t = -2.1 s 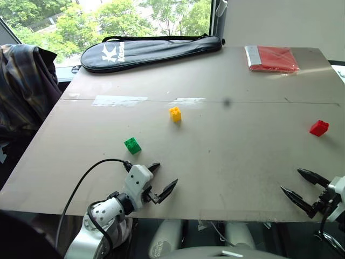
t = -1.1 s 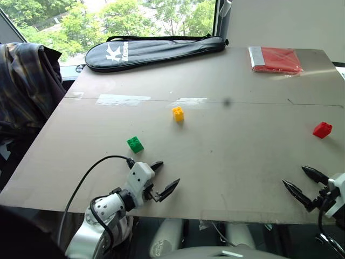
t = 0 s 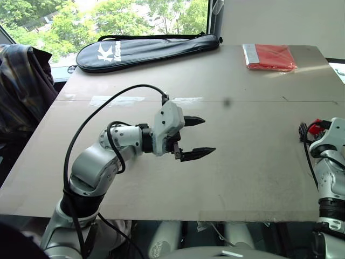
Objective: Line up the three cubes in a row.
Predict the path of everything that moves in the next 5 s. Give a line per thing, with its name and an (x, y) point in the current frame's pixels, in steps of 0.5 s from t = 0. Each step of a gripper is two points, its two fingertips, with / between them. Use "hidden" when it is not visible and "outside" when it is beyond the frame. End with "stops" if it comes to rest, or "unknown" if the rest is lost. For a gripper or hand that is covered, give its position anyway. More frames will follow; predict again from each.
red toy cube: (316, 127) (312, 125) (284, 136) (255, 152) (254, 155) (255, 156) (256, 156) stops
green toy cube: hidden hidden hidden (127, 148) (127, 148) (127, 148) (129, 147) (130, 146) (131, 145) (132, 144) (145, 143)
left gripper: (205, 121)/(216, 148) (209, 125)/(218, 155) (200, 140)/(209, 171) (190, 155)/(198, 187) (187, 150)/(197, 180) (185, 152)/(196, 181) (162, 149)/(181, 168) (124, 155)/(149, 160) (119, 149)/(144, 148) (122, 145)/(141, 145) (139, 145)/(151, 148)
right gripper: (302, 122)/(327, 123) (306, 125)/(320, 124) (277, 139)/(287, 132) (249, 159)/(252, 144) (249, 163)/(250, 146) (255, 165)/(253, 141) (267, 164)/(266, 137) (273, 162)/(271, 134) (275, 160)/(273, 132) stops

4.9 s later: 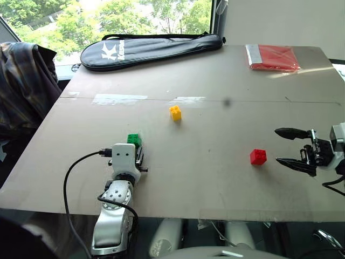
green toy cube: (134, 141) (189, 151) (221, 155) (225, 156) (226, 153) stops
left gripper: (127, 145)/(141, 146) (186, 148)/(190, 157) (219, 150)/(219, 161) (224, 152)/(223, 163) (225, 149)/(224, 160) (222, 139)/(223, 161) (223, 139)/(226, 162) (224, 141)/(226, 163) (222, 144)/(223, 168) (180, 125)/(192, 142) (161, 116)/(180, 121)
right gripper: (275, 159)/(274, 131) (276, 162)/(276, 134) (280, 168)/(280, 141) (284, 172)/(285, 145) (285, 170)/(287, 143) (285, 170)/(288, 143) (285, 170)/(288, 143) (286, 170)/(288, 143) (285, 171)/(287, 144) (285, 172)/(287, 145) (285, 166)/(287, 139)

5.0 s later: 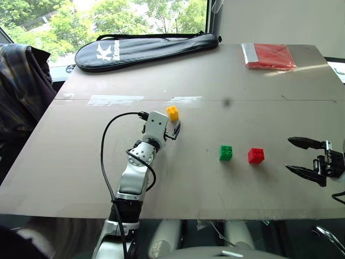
yellow toy cube: (172, 113) (172, 113) hidden hidden (181, 125) (202, 148) (204, 147) (204, 147) (204, 149) (201, 151) (201, 151)
left gripper: (161, 116)/(180, 121) (166, 114)/(186, 117) (167, 112)/(186, 113) (168, 113)/(180, 115) (177, 122)/(187, 129) (202, 141)/(205, 158) (206, 133)/(206, 155) (201, 134)/(207, 155) (203, 142)/(209, 156) (202, 145)/(207, 159) (202, 144)/(205, 160)
right gripper: (285, 166)/(287, 139) (285, 165)/(288, 138) (289, 149)/(295, 126) (289, 148)/(294, 125) (287, 150)/(292, 126) (285, 151)/(291, 127) (287, 153)/(293, 129) (286, 151)/(292, 127) (286, 153)/(292, 128) (287, 157)/(292, 133) (287, 159)/(291, 134)

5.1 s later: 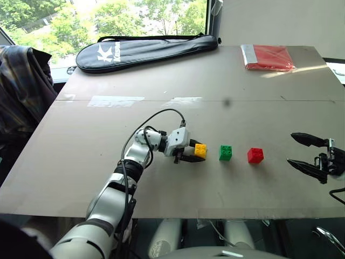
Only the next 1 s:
left gripper: (203, 144)/(205, 160) (199, 141)/(199, 163) (177, 136)/(183, 159)
right gripper: (287, 160)/(291, 134) (286, 163)/(290, 138) (284, 170)/(288, 146)

